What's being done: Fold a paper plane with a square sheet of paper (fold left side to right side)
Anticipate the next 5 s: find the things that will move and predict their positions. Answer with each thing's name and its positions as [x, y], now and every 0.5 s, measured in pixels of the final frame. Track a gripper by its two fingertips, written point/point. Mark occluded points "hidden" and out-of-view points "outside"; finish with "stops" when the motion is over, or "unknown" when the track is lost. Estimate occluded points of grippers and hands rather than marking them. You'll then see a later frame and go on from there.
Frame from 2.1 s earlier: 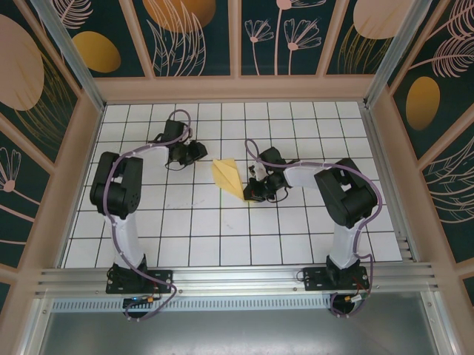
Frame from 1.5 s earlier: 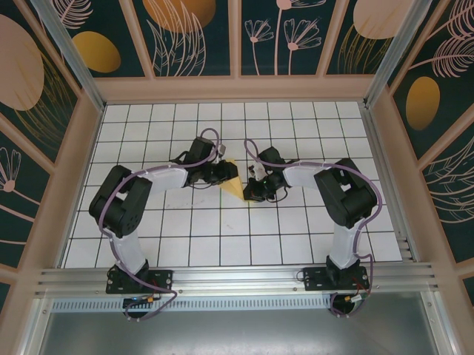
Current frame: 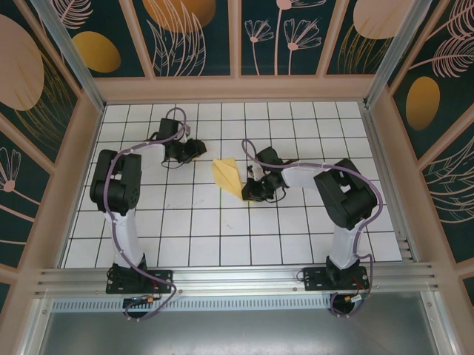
yellow folded paper: [228, 177] [228, 177] [228, 177] [228, 177] [228, 177] [229, 177] [230, 177] [234, 155] [241, 137] [242, 142] [244, 146]
robot's left gripper: [200, 155]/[206, 151] [204, 171]/[211, 165] [216, 178]/[223, 172] [219, 175]/[225, 169] [220, 174]/[227, 169] [221, 171]/[228, 166] [227, 167]/[229, 166] [232, 145]/[233, 144] [237, 124]/[237, 124] [239, 129]/[239, 129] [237, 136]/[239, 133]
robot's right gripper: [243, 199]/[245, 199] [250, 176]/[258, 177] [252, 177]/[260, 179] [252, 179]/[260, 181] [246, 179]/[254, 181] [238, 171]/[246, 173] [241, 174]/[249, 176] [261, 161]/[274, 167] [255, 164]/[261, 169] [248, 157]/[250, 161] [252, 162]/[252, 163]

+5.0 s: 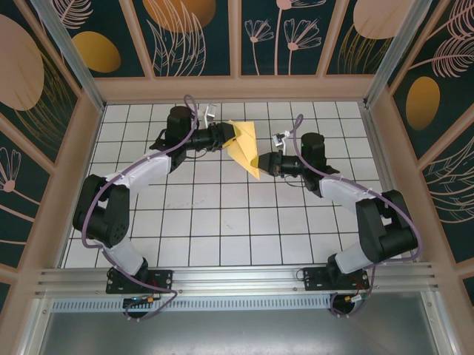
yellow folded paper: [244, 146] [243, 145] [256, 171] [253, 176] [252, 180] [253, 180] stops
robot's left gripper: [237, 136]/[239, 133] [192, 135]/[207, 128] [162, 145]/[180, 136] [166, 150]/[184, 141] [213, 165]/[226, 158] [234, 173]/[243, 167] [245, 170]/[245, 170] [246, 173]/[247, 173] [246, 174]/[246, 174] [246, 174]/[246, 174] [243, 172]/[243, 172]
robot's right gripper: [252, 163]/[252, 163] [247, 163]/[248, 163] [261, 183]/[262, 182] [247, 202]/[259, 193] [258, 175]/[278, 173] [270, 166]/[284, 170] [271, 171]/[280, 175] [262, 171]/[268, 173] [265, 171]/[271, 173] [263, 176]/[267, 178] [264, 177]/[266, 178]

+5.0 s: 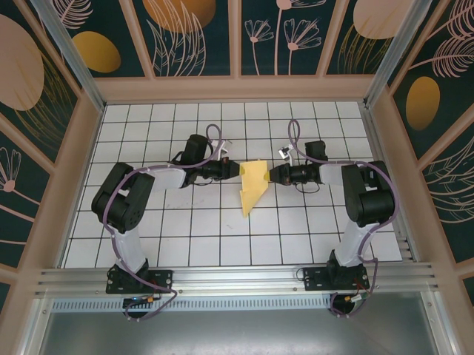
yellow folded paper: [253, 183] [246, 184] [241, 185] [240, 186] [240, 187] [241, 189] [244, 190] [240, 190] stops
robot's left gripper: [243, 172]/[243, 172] [222, 168]/[232, 167] [229, 190]/[240, 192] [232, 201]/[246, 203] [232, 201]/[248, 205] [233, 203]/[244, 205] [236, 204]/[245, 206] stops
robot's right gripper: [264, 177]/[266, 178] [259, 181]/[259, 181] [251, 176]/[251, 176] [251, 180]/[252, 180] [251, 180]/[251, 180] [252, 183]/[252, 183] [256, 177]/[261, 180] [259, 185]/[266, 189] [244, 186]/[253, 189] stops

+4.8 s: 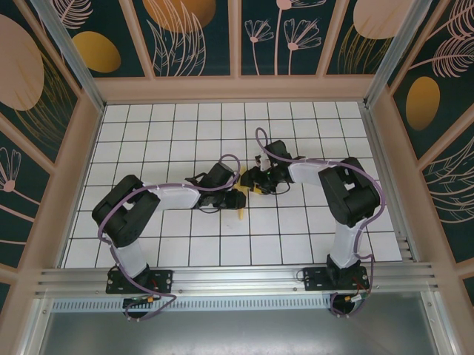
yellow folded paper: [238, 189] [238, 189] [238, 189] [238, 189] [239, 189] [240, 189] [241, 187] [243, 185] [244, 184] [245, 183] [247, 181]
robot's left gripper: [237, 204]/[244, 204] [237, 203]/[247, 203] [234, 199]/[247, 198] [225, 187]/[236, 184] [231, 185]/[237, 183] [235, 184]/[236, 183] [235, 183]/[236, 183] [236, 183]/[237, 182] [237, 181]/[239, 181] [239, 180]/[240, 180] [241, 177]/[243, 177]

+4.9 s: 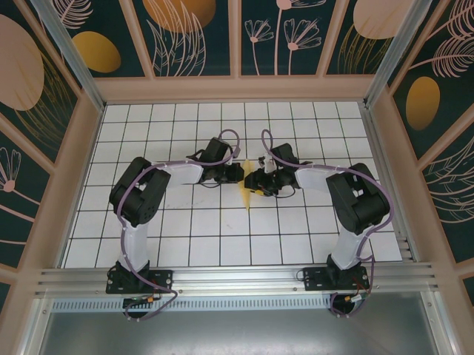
robot's right gripper: [244, 187]/[251, 190] [245, 189]/[250, 191] [245, 192]/[249, 194] [242, 191]/[246, 193] [242, 193]/[246, 195] [241, 194]/[245, 196] [240, 195]/[244, 197] [240, 197]/[245, 198] [238, 201]/[243, 202] [239, 207]/[244, 208] [254, 164]/[257, 166]

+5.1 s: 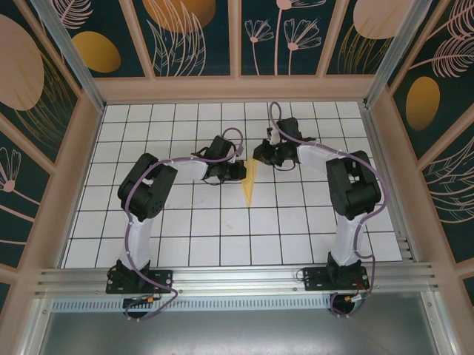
robot's right gripper: [253, 157]/[255, 158] [257, 160]/[257, 161] [256, 162]/[256, 162] [256, 162]/[256, 162] [255, 162]/[256, 162] [255, 162]/[256, 162] [255, 161]/[257, 162] [257, 170]/[260, 171] [246, 194]/[248, 196] [244, 196]/[246, 198] [243, 197]/[245, 198]

